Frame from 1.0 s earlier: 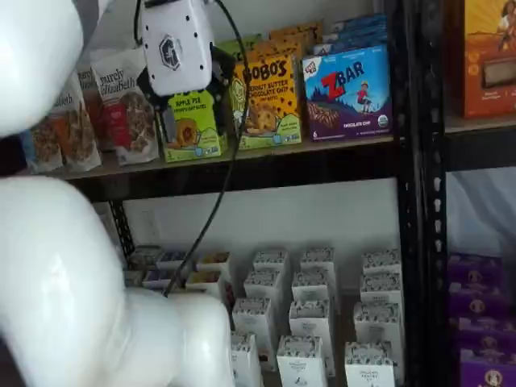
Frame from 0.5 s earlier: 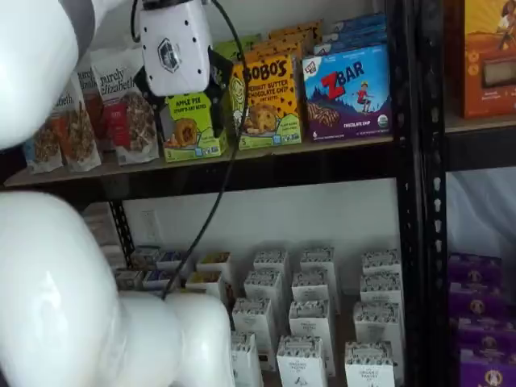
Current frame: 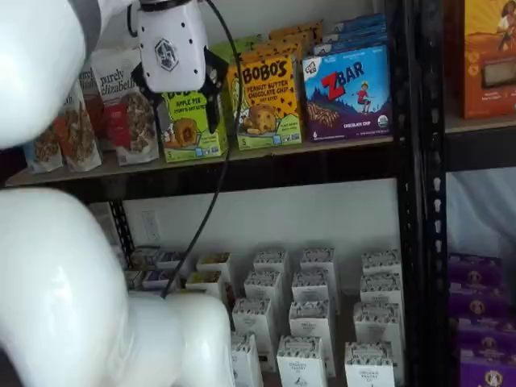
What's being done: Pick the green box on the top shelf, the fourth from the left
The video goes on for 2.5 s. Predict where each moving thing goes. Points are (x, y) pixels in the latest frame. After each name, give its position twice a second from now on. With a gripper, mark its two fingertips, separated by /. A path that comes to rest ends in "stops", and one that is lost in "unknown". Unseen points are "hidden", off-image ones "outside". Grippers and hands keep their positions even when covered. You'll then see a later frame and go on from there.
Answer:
white gripper with black fingers: (160, 136)/(213, 132) (169, 121)/(217, 115) (163, 106)/(207, 101) (154, 100)/(198, 95) (148, 101)/(191, 96) (150, 101)/(192, 96)

